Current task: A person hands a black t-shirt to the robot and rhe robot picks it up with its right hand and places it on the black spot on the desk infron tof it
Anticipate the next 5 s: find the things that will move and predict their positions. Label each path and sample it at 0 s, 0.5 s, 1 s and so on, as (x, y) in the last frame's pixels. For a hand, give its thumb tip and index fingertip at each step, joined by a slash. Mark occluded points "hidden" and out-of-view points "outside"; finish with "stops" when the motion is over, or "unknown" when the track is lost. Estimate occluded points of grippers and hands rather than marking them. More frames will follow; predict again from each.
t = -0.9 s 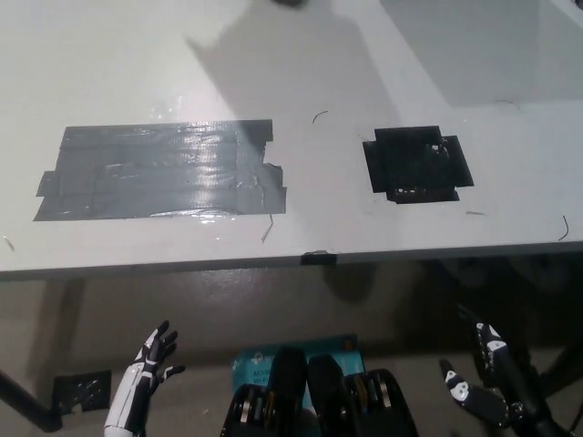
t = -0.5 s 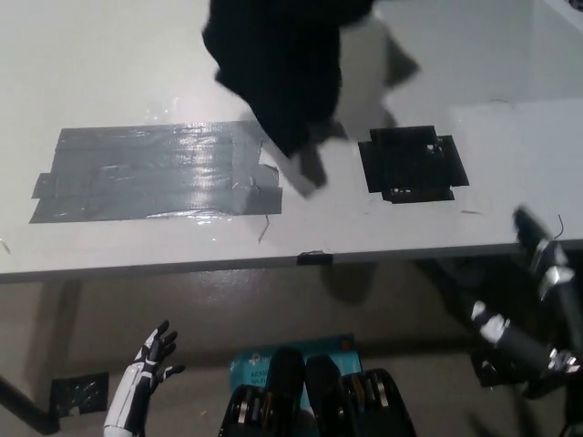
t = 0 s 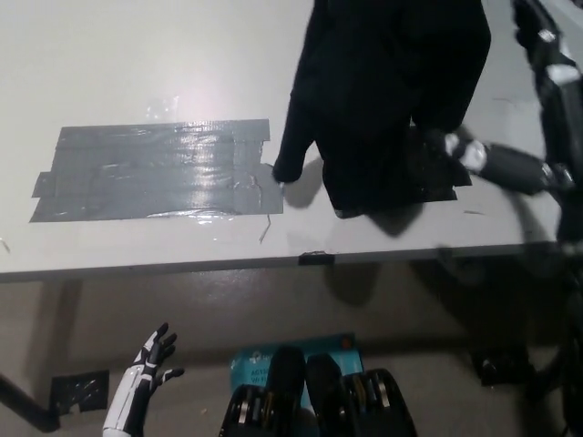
black t-shirt: (383, 82) (365, 76) (349, 68) (304, 45) (308, 23) (397, 23) (442, 64) (387, 117) (392, 126) (380, 140) (377, 148)
left robot hand: (183, 371)/(166, 323) (182, 363)/(168, 318) (182, 353)/(169, 308) (187, 344)/(173, 296) (188, 338)/(174, 290) (188, 338)/(175, 289) (189, 339)/(175, 287) (190, 335)/(176, 281) (190, 336)/(177, 283) (192, 334)/(177, 281) (194, 339)/(180, 285)
right robot hand: (425, 136)/(517, 2) (387, 84)/(445, 0) (386, 58)/(409, 0) (346, 27)/(369, 0) outside outside (501, 41)/(524, 0) (414, 138)/(417, 73) (445, 147)/(428, 89) (487, 72)/(522, 25) (449, 199)/(479, 114)

